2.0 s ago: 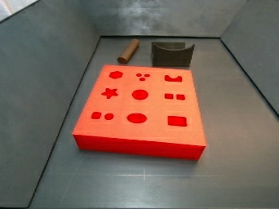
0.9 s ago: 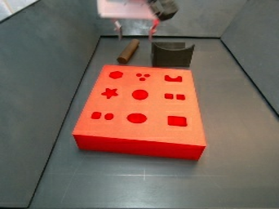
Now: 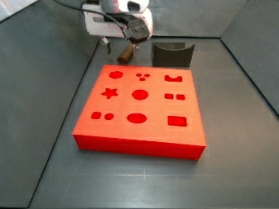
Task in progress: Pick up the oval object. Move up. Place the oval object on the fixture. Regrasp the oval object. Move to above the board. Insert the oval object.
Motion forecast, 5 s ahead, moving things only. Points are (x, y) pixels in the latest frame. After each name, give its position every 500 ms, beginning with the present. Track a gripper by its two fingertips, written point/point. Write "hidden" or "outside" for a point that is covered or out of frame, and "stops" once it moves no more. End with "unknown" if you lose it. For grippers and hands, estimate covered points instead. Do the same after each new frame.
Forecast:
brown oval peg: (129, 51) (126, 51) (125, 51) (126, 49) (126, 44) (124, 32) (123, 17) (119, 3) (125, 1) (135, 3) (146, 4)
gripper: (134, 57)/(112, 55) (128, 59)/(118, 58) (127, 59)/(117, 58) (127, 58)/(117, 57) (127, 52)/(117, 51) (127, 39)/(116, 39) (127, 24)/(115, 24) (126, 6)/(114, 5) (132, 6)/(119, 6) (144, 9)/(132, 8) (155, 11)/(142, 10)

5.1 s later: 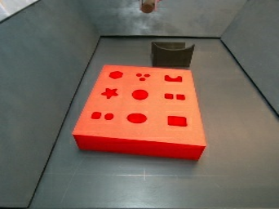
brown oval peg: (149, 4) (159, 5) (170, 5) (172, 9) (172, 16) (172, 26) (173, 39) (174, 45) stops
gripper: (157, 11)/(144, 10) (171, 6)/(157, 7) (180, 5)/(167, 6) (185, 5)/(171, 6) (182, 22)/(169, 22) (182, 30)/(170, 30) (183, 32)/(171, 31) (195, 20)/(166, 19) outside outside outside

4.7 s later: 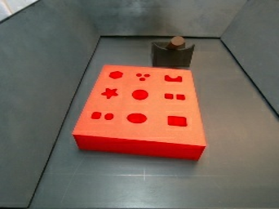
gripper: outside (162, 1)/outside (150, 41)/(123, 35) (148, 49)/(126, 38) (146, 51)/(131, 33) (144, 51)/(136, 27) (138, 51)/(139, 22) (135, 50)/(140, 22) (136, 50)/(138, 22) (147, 50)/(147, 21) (160, 50)/(160, 22)

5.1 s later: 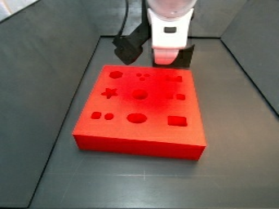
brown oval peg: (174, 45) (174, 45) (177, 44) (179, 16) (177, 0) hidden (146, 0) (126, 4) (120, 7) (128, 10) (132, 11)
gripper: (161, 50)/(162, 22) (169, 51)/(171, 22) (175, 41)/(176, 29) (181, 16)/(180, 2) outside outside outside outside outside outside outside

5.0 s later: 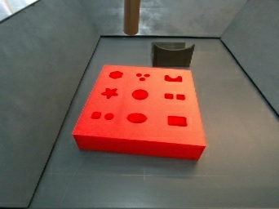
brown oval peg: (132, 11) (123, 13) (122, 15) (122, 18) (124, 21) (132, 31) (150, 60) (151, 72) (145, 75) (147, 76) (145, 79)
gripper: outside outside outside outside outside outside (154, 47)/(154, 36) (154, 62)/(154, 49) (144, 66)/(145, 53) (151, 65)/(151, 53) (147, 69)/(148, 56)

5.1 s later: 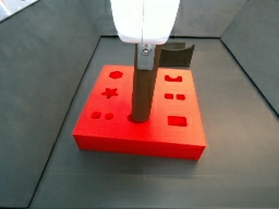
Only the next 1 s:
brown oval peg: (144, 79) (141, 81) (138, 82)
gripper: (147, 69)/(148, 57) (144, 71)/(145, 58) (136, 73)/(138, 59)

